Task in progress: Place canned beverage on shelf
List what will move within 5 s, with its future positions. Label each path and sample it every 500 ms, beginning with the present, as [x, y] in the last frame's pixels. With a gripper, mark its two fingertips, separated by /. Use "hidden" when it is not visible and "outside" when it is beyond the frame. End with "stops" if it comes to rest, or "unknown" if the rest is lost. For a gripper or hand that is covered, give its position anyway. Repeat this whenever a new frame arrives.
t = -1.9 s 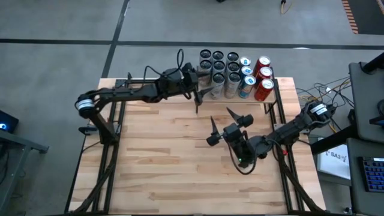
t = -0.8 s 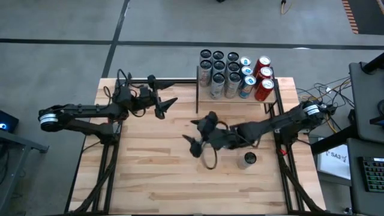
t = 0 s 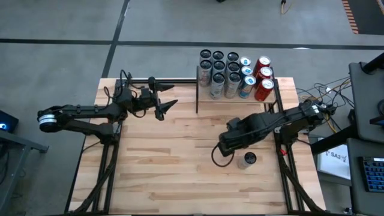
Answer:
silver beverage can: [247, 160] [247, 160] hidden hidden hidden hidden [212, 125] [207, 123] [204, 123] [201, 123] [200, 123]
robot's left gripper: [174, 86]/[178, 99] [175, 87]/[178, 100] [175, 87]/[178, 100] [175, 87]/[178, 100] [175, 87]/[178, 100] [183, 100]/[185, 113] [191, 110]/[197, 122] [193, 118]/[199, 130] [196, 118]/[203, 132] [198, 116]/[205, 129] [198, 114]/[205, 127]
robot's right gripper: [229, 147]/[242, 141] [242, 162]/[255, 156] [247, 162]/[259, 155] [246, 161]/[255, 156] [237, 155]/[245, 150] [224, 137]/[232, 130] [211, 128]/[217, 120] [209, 128]/[215, 120] [206, 127]/[213, 120] [203, 128]/[210, 121] [200, 128]/[207, 122]

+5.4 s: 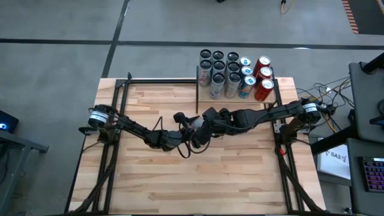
silver beverage can: [200, 122] [200, 122] [200, 121] [203, 104] [203, 94] [204, 87] [204, 89] [205, 99] [199, 99] [187, 93] [180, 86]
robot's left gripper: [200, 116]/[205, 126] [200, 117]/[205, 125] [200, 115]/[205, 124] [204, 100]/[209, 109] [206, 87]/[211, 95] [205, 85]/[211, 92] [206, 87]/[212, 94] [207, 94]/[212, 103] [202, 94]/[208, 103] [188, 86]/[195, 96] [180, 80]/[187, 89]
robot's right gripper: [199, 128]/[206, 122] [199, 126]/[208, 118] [204, 117]/[214, 107] [223, 111]/[233, 100] [225, 110]/[235, 98] [225, 109]/[236, 98] [220, 112]/[231, 101] [210, 113]/[219, 99] [202, 106]/[211, 93] [192, 96]/[201, 82] [177, 90]/[183, 75]

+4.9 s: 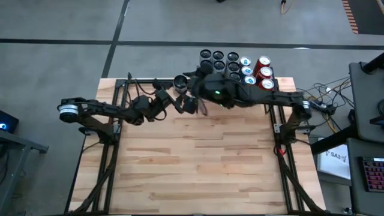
silver beverage can: [180, 86] [179, 86] [180, 86] [180, 86] [181, 86] [181, 86] [182, 86] [187, 82] hidden [206, 85] [206, 86]
robot's left gripper: [180, 79]/[187, 88] [179, 81]/[187, 89] [181, 81]/[188, 90] [181, 80]/[189, 88] [182, 80]/[189, 89] [183, 81]/[190, 91] [182, 81]/[190, 91] [182, 81]/[190, 91] [182, 84]/[190, 93] [172, 79]/[181, 89] [169, 82]/[178, 92]
robot's right gripper: [178, 89]/[184, 74] [184, 100]/[186, 84] [181, 89]/[185, 74] [178, 88]/[182, 75] [177, 85]/[181, 75] [177, 86]/[181, 76] [178, 84]/[183, 74] [185, 73]/[191, 64] [194, 74]/[200, 65] [197, 80]/[202, 72] [196, 82]/[201, 73]

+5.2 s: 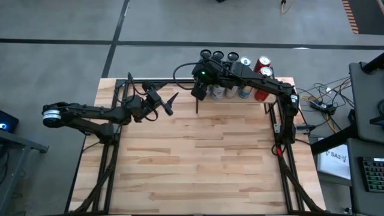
robot's left gripper: [170, 82]/[178, 92] [170, 82]/[178, 92] [170, 83]/[178, 93] [170, 83]/[178, 93] [162, 88]/[169, 99] [159, 93]/[164, 104] [158, 93]/[164, 104] [157, 91]/[163, 103] stops
robot's right gripper: [196, 82]/[201, 73] [195, 84]/[200, 75] [194, 86]/[199, 77] [194, 87]/[199, 78] [190, 77]/[196, 67] [191, 89]/[196, 79] [194, 93]/[199, 84] [196, 89]/[202, 80] [197, 88]/[203, 79] stops

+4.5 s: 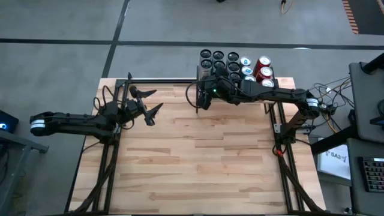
robot's left gripper: [157, 91]/[163, 103] [156, 90]/[162, 102] [156, 90]/[162, 102] [156, 90]/[162, 102] [160, 95]/[164, 108] [166, 109]/[167, 120] [152, 110]/[153, 113] [146, 113]/[146, 113] [144, 111]/[144, 111] [145, 112]/[145, 112] [147, 113]/[147, 113]
robot's right gripper: [199, 88]/[204, 79] [198, 89]/[205, 78] [198, 84]/[205, 74] [198, 82]/[206, 71] [204, 84]/[211, 72] [214, 116]/[219, 104] [223, 123]/[225, 116] [227, 117]/[227, 115] [224, 105]/[224, 104] [231, 105]/[231, 104] [238, 106]/[238, 105]

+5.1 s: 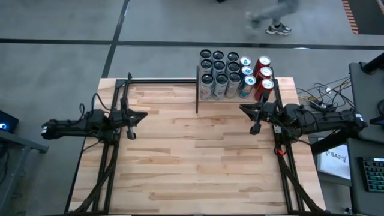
robot's left gripper: [148, 114]/[148, 114] [148, 115]/[148, 115] [148, 114]/[148, 114] [151, 117]/[151, 117] [148, 110]/[148, 110] [146, 106]/[146, 106] stops
robot's right gripper: [239, 106]/[239, 105] [244, 107]/[244, 106] [253, 107]/[253, 106] [245, 116]/[245, 115] [242, 118]/[242, 117] stops

